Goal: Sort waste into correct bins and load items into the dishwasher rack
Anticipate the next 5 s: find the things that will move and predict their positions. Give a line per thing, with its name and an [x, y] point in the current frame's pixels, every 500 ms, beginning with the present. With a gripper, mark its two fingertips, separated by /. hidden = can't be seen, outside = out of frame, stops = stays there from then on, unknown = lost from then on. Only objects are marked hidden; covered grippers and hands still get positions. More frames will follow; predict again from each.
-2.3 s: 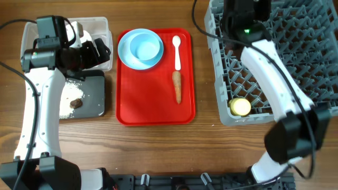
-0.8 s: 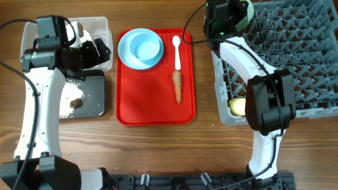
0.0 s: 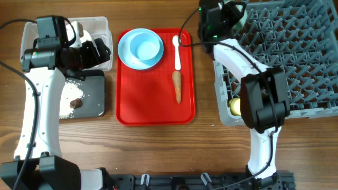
pale green bowl: [236, 17] [230, 26] [225, 30] stops
light blue bowl: [145, 46] [145, 46] [145, 46] [145, 46] [145, 46] [145, 46] [145, 45] [150, 39] [153, 34] hidden [266, 45]
robot's right gripper: [235, 11]/[244, 2] [222, 12]/outside [195, 15]/[216, 1] [149, 53]/[172, 50] [152, 46]/[166, 48] [154, 51]/[163, 52] [154, 51]/[160, 52] [157, 52]/[157, 52] [207, 18]/[208, 18] [285, 41]/[286, 41] [271, 37]/[271, 37]

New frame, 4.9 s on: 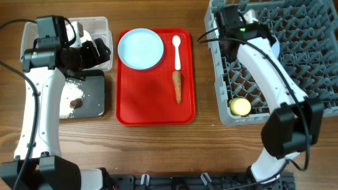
light blue bowl: [268, 46] [260, 41] [252, 49] [249, 49] [241, 54] [234, 68] stops
light blue plate: [140, 49] [140, 49] [140, 49] [140, 49] [140, 49] [140, 49] [140, 49] [140, 49] [140, 49] [140, 52] [163, 44]
robot's right gripper: [274, 39]/[274, 39] [265, 30]/[265, 30] [254, 39]/[254, 38] [249, 36]/[249, 36] [222, 47]/[226, 33] [213, 49]/[223, 33] [149, 64]/[165, 45] [153, 27]/[167, 28] [157, 51]/[165, 54] [161, 59]/[162, 59] [169, 50]/[169, 50]

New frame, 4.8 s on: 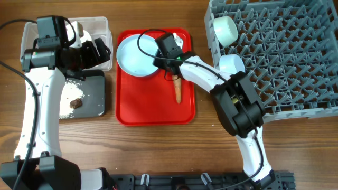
light blue plate: [139, 55] [200, 27] [246, 28] [260, 38] [262, 48] [264, 55] stops
robot's left gripper: [86, 62]/[110, 52] [86, 62]/[110, 52] [86, 62]/[110, 52] [86, 62]/[110, 52] [86, 62]/[110, 52] [86, 62]/[110, 52] [86, 62]/[110, 52] [86, 62]/[110, 52] [86, 62]/[110, 52] [92, 60]/[114, 47] [153, 75]/[174, 71]
robot's right gripper: [162, 60]/[162, 60] [218, 11]/[218, 11] [292, 13]/[293, 13] [287, 13]/[287, 13] [263, 22]/[275, 10] [226, 19]/[255, 7] [182, 20]/[208, 20] [171, 68]/[195, 68] [168, 60]/[189, 60] [180, 47]/[205, 49] [247, 23]/[275, 35]

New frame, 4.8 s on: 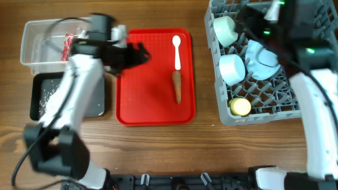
carrot: [177, 87] [176, 87] [176, 87] [149, 77] [104, 78] [80, 89] [85, 94] stops
robot's left gripper: [130, 64]/[151, 57] [167, 87]/[188, 86] [177, 88]/[179, 88] [159, 77]/[162, 77] [91, 69]/[94, 67] [83, 93]/[84, 91] [84, 103]/[87, 88] [67, 96]/[81, 74] [75, 84]/[97, 68] [80, 85]/[101, 70] [80, 85]/[101, 70]
robot's right gripper: [238, 16]/[266, 27] [246, 26]/[274, 37] [246, 29]/[274, 39] [246, 29]/[274, 39] [246, 29]/[274, 39] [246, 29]/[274, 40] [244, 30]/[272, 41] [188, 19]/[215, 22] [167, 33]/[187, 35] [169, 38]/[187, 40] [170, 43]/[184, 44]

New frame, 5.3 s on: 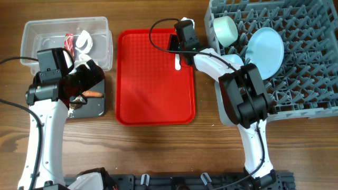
white plastic spoon: [177, 52] [176, 52] [170, 52] hidden hidden hidden hidden [260, 96] stops
robot's right gripper: [170, 40]/[181, 42] [173, 41]/[177, 42] [170, 46]/[172, 46] [175, 58]/[175, 58] [187, 49]/[187, 49] [257, 60]/[258, 61] [291, 79]/[292, 80] [277, 85]/[284, 98] [278, 78]/[293, 98] [267, 95]/[297, 105] [272, 87]/[306, 92]

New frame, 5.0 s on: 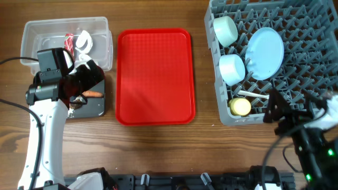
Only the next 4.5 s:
robot's left gripper: [80, 86]/[102, 71] [80, 86]/[102, 71] [80, 86]/[102, 71] [80, 86]/[102, 71] [80, 86]/[102, 71] [79, 71]/[101, 57] [90, 84]/[114, 81] [97, 97]/[121, 97] [93, 101]/[117, 100] [92, 102]/[116, 100]
robot's right gripper: [272, 87]/[306, 92] [248, 87]/[275, 88] [244, 96]/[272, 95] [238, 98]/[267, 95] stops

